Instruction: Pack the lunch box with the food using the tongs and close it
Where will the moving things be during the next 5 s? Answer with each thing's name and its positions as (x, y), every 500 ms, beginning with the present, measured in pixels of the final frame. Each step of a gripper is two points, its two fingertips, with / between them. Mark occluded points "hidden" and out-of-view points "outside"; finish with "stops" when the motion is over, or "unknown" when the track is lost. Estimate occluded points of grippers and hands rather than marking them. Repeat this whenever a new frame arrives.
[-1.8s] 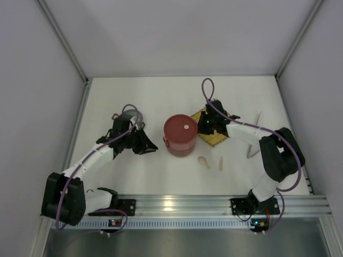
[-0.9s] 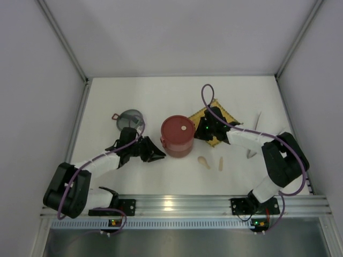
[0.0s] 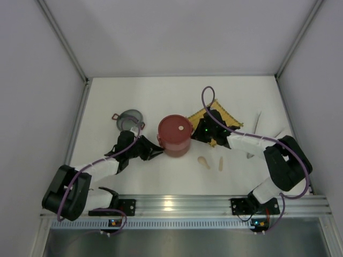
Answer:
dark red lunch box lid: (175, 132) (173, 127) (175, 124) stops
red lunch box base: (176, 141) (174, 136) (175, 133) stops
robot's left gripper: (162, 151)/(164, 149) (159, 143)/(160, 141) (157, 134)/(159, 132) (151, 134)/(153, 131) (145, 123)/(152, 117) (150, 115)/(155, 110) (153, 118)/(157, 113) (154, 117)/(158, 112) (155, 117)/(159, 113) (156, 121)/(159, 116) (156, 123)/(159, 118)
robot's right gripper: (191, 137)/(192, 137) (189, 138)/(190, 138) (194, 134)/(196, 135) (201, 130)/(205, 131) (196, 121)/(201, 123) (192, 117)/(196, 120) (191, 118)/(195, 120) (190, 119)/(194, 122) (189, 120)/(193, 123) stops

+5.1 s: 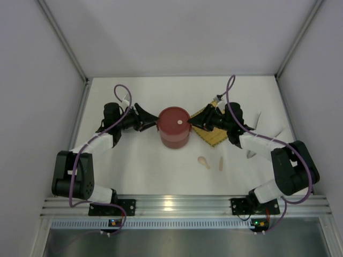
robot's left gripper: (156, 123)/(159, 118) (157, 124)/(160, 120) (157, 124)/(159, 121) (157, 124)/(159, 122) (157, 124)/(158, 121) (156, 125)/(158, 122) (158, 128)/(160, 125) stops

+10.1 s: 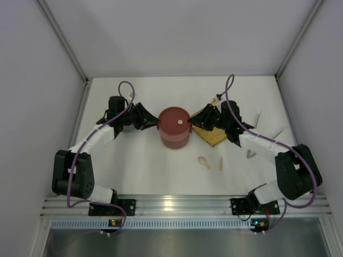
dark red lunch box lid: (175, 124) (174, 124) (173, 125) (168, 128) (165, 131) stops
red lunch box base: (175, 133) (174, 133) (174, 134) (169, 137) (166, 140) stops
robot's left gripper: (158, 123)/(160, 121) (157, 123)/(160, 120) (157, 120)/(160, 117) (156, 117)/(159, 113) (157, 118)/(161, 114) (157, 118)/(161, 114) (156, 118)/(161, 114) (152, 117)/(159, 111) (140, 113)/(149, 107) (137, 144)/(143, 138) (142, 142)/(148, 136)
robot's right gripper: (188, 121)/(190, 123) (188, 123)/(190, 124) (186, 125)/(188, 127) (177, 134)/(180, 136) (171, 142)/(173, 143) (167, 145)/(172, 147) (170, 142)/(176, 142) (174, 142)/(181, 142) (182, 139)/(185, 138) (187, 147)/(188, 147) (183, 141)/(185, 141)

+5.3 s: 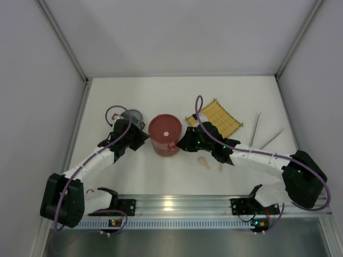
robot's left gripper: (144, 142)/(149, 136) (143, 141)/(149, 135) (143, 141)/(149, 135) (144, 141)/(150, 135) (145, 142)/(150, 136) (145, 142)/(150, 136) (145, 141)/(150, 135) (139, 136)/(145, 130) (136, 124)/(143, 118) (148, 126)/(156, 122) (148, 123)/(156, 120)
robot's right gripper: (177, 144)/(179, 144) (173, 147)/(175, 147) (177, 141)/(179, 141) (171, 148)/(172, 148) (174, 143)/(176, 143) (183, 135)/(188, 135) (181, 123)/(187, 122) (178, 122)/(184, 121) (178, 123)/(183, 123) (175, 121)/(180, 120) (177, 118)/(182, 117)

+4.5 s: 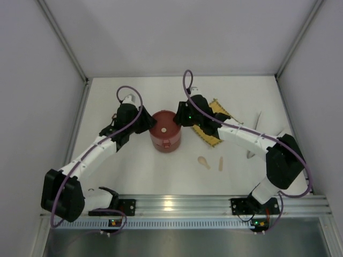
robot's right gripper: (174, 120)/(179, 120) (178, 117)/(183, 117) (185, 113)/(185, 113) (176, 120)/(176, 120) (176, 121)/(176, 121) (177, 117)/(177, 117) (175, 119)/(175, 120) (177, 121)/(177, 121) (176, 148)/(178, 148) (176, 144)/(178, 144) (174, 138)/(176, 138)

